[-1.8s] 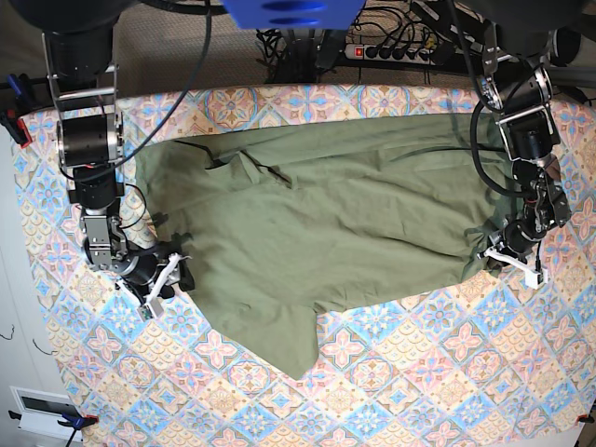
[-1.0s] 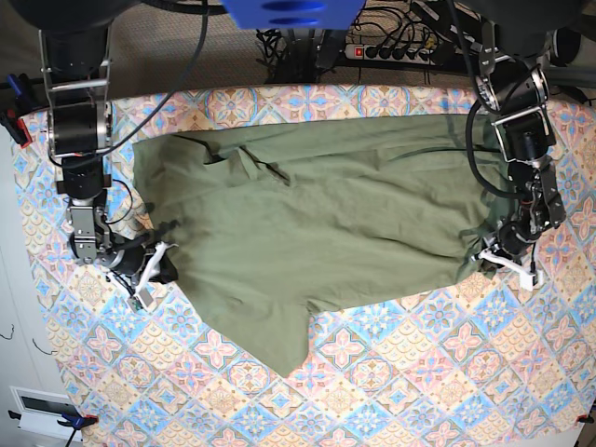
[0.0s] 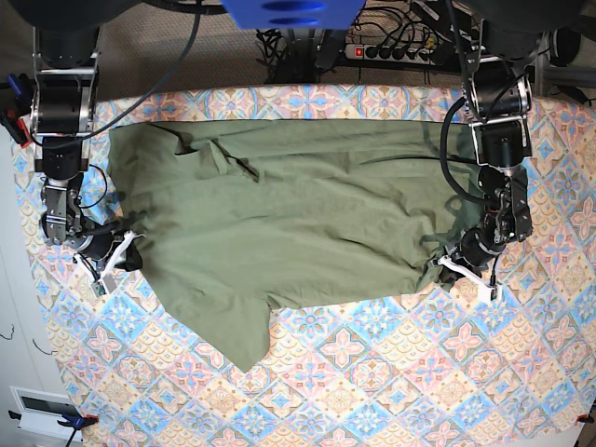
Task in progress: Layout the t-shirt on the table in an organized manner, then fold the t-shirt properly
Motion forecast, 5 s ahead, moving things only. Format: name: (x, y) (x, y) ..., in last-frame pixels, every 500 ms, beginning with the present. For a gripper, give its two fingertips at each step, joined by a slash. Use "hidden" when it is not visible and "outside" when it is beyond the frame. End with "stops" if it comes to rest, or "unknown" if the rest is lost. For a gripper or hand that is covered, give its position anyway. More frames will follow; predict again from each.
green t-shirt: (283, 217) (283, 217) (283, 217) (283, 217) (283, 217) (283, 217) (283, 217) (283, 217) (285, 217) (288, 216) (288, 206)
robot's left gripper: (440, 268)/(439, 268) (440, 269)/(439, 269) (440, 268)/(439, 269) (450, 267)/(449, 267) (451, 265)/(450, 265) (451, 265)/(450, 265) (451, 265)/(450, 265) (450, 265)/(450, 265) (451, 265)/(450, 265) (457, 282)/(456, 282) (482, 267)/(481, 267)
robot's right gripper: (137, 249)/(135, 249) (148, 250)/(129, 257) (163, 288)/(141, 296) (214, 293)/(193, 302) (195, 290)/(173, 298) (179, 290)/(157, 296) (175, 288)/(153, 292) (166, 279)/(159, 280) (172, 293)/(171, 293) (154, 277)/(153, 277) (124, 261)/(122, 262)

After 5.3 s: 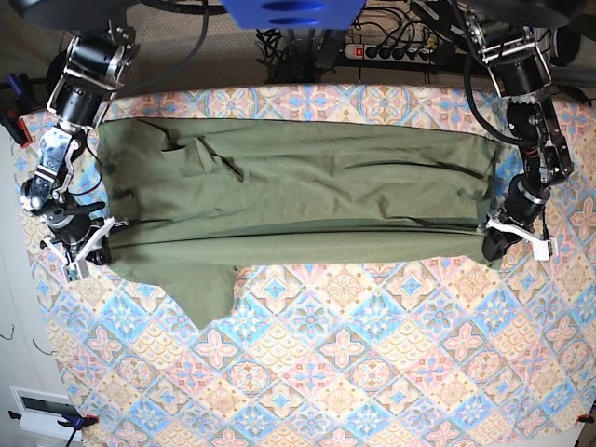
green t-shirt: (288, 198) (286, 187) (285, 184) (284, 183) (284, 183) (284, 183) (284, 183) (284, 183) (286, 181) (289, 178) (292, 176)
robot's left gripper: (486, 251)/(485, 251) (492, 213)/(491, 213) (490, 198)/(489, 198) (483, 186)/(473, 187) (490, 190)/(477, 193) (487, 198)/(476, 203) (487, 198)/(476, 203) (490, 216)/(479, 221) stops
robot's right gripper: (103, 251)/(102, 252) (107, 226)/(106, 227) (110, 208)/(109, 209) (111, 197)/(96, 201) (130, 248)/(112, 255) (177, 276)/(161, 283) (187, 255)/(173, 261) (183, 253)/(183, 253) (172, 245)/(172, 245) (169, 191)/(169, 192) (167, 146)/(166, 147)

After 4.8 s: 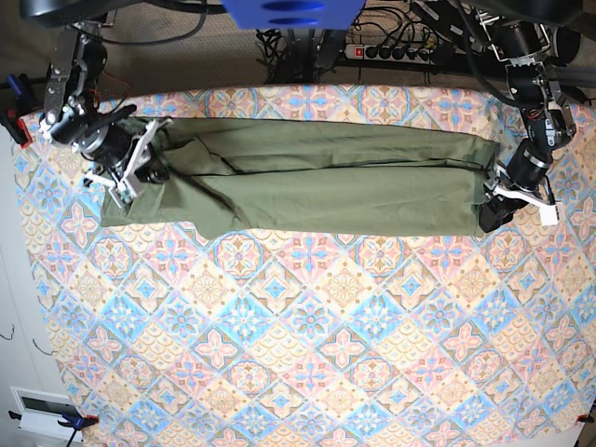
green t-shirt: (292, 176) (293, 175) (293, 175) (293, 175) (293, 175) (293, 175) (293, 175) (294, 175) (332, 175) (322, 175) (306, 175)
robot's left gripper: (490, 219)/(480, 223) (491, 219)/(480, 224) (513, 193)/(495, 199) (475, 186)/(457, 188) (457, 178)/(439, 178) (498, 182)/(479, 183) (479, 187)/(459, 189) (453, 177)/(447, 177) (514, 178)/(512, 179) (464, 188)/(460, 188) (401, 170)/(397, 169)
robot's right gripper: (164, 166)/(163, 167) (159, 137)/(151, 143) (136, 145)/(119, 154) (140, 148)/(124, 157) (139, 154)/(122, 163) stops

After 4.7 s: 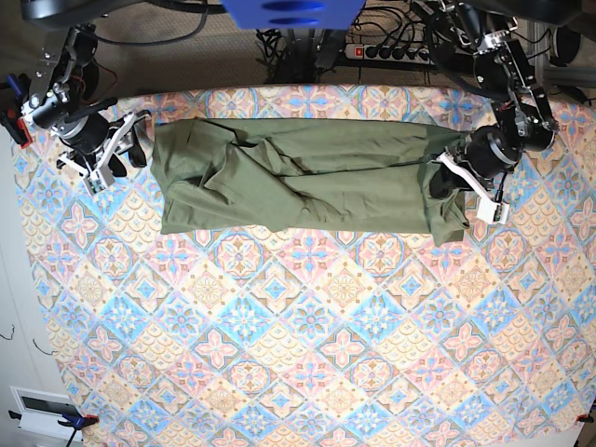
robot's left gripper: (437, 186)/(434, 186) (396, 166)/(392, 165) (414, 183)/(396, 181) (392, 182)/(374, 181) (383, 188)/(381, 187) (417, 218)/(415, 218) (384, 199)/(383, 199) (376, 199)/(359, 195) (428, 158)/(408, 155) (398, 109)/(385, 102) (419, 148)/(407, 142)
robot's right gripper: (143, 154)/(127, 162) (142, 155)/(126, 163) (142, 155)/(126, 163) (142, 155)/(126, 163) (142, 154)/(126, 162) (142, 154)/(126, 162) (142, 154)/(126, 162) (142, 154)/(126, 162) (142, 154)/(126, 162) (143, 157)/(127, 165) (166, 182)/(150, 193)

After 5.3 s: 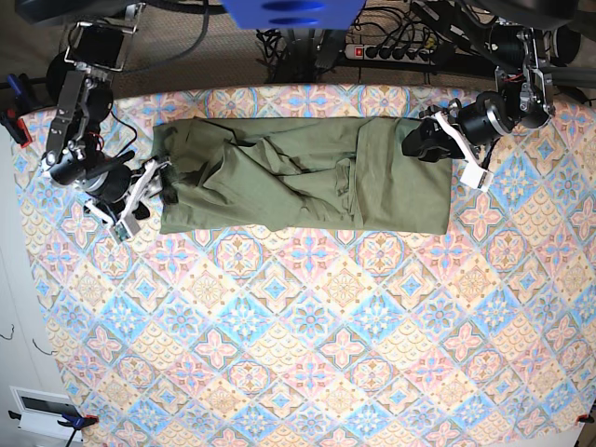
green t-shirt: (304, 175) (304, 175) (304, 175) (304, 175) (304, 175) (304, 175) (304, 175) (300, 177) (289, 185) (277, 193) (285, 196)
robot's left gripper: (418, 148)/(405, 143) (421, 150)/(409, 146) (421, 151)/(408, 147) (421, 157)/(409, 153) (420, 164)/(407, 159) (420, 164)/(408, 159) (420, 163)/(408, 158) (420, 169)/(408, 164) (426, 177)/(414, 174) (422, 177)/(409, 174) (419, 171)/(417, 171)
robot's right gripper: (172, 188)/(149, 200) (185, 180)/(157, 193) (196, 186)/(169, 197) (188, 172)/(162, 179) (174, 167)/(148, 172) (178, 176)/(152, 180) (207, 167)/(184, 173) (199, 162)/(197, 162) (146, 183)/(144, 183) (128, 207)/(126, 207) (228, 211)/(226, 212)

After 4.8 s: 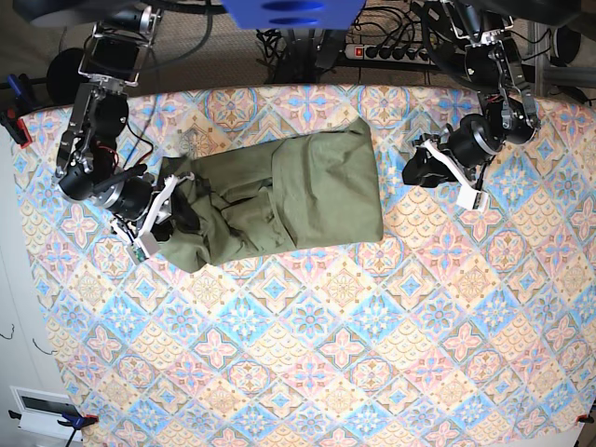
green t-shirt: (278, 197) (293, 195) (308, 193) (317, 198) (319, 197) (319, 196) (319, 194) (320, 192) (320, 190) (319, 191) (315, 192)
robot's left gripper: (419, 176)/(406, 173) (415, 169)/(414, 169) (381, 178)/(380, 178) (378, 178)/(378, 178) (378, 178)/(378, 178) (393, 165)/(385, 162) (390, 171)/(376, 165) (361, 149)/(347, 145) (367, 147)/(352, 140) (348, 140)/(348, 140) (352, 136)/(351, 136)
robot's right gripper: (191, 216)/(189, 217) (278, 209)/(276, 210) (322, 194)/(320, 195) (366, 194)/(356, 205) (370, 208)/(355, 227) (278, 214)/(261, 228) (289, 153)/(276, 168) (256, 187)/(242, 203) (288, 234)/(285, 238) (286, 255)/(284, 257) (279, 234)/(277, 237)

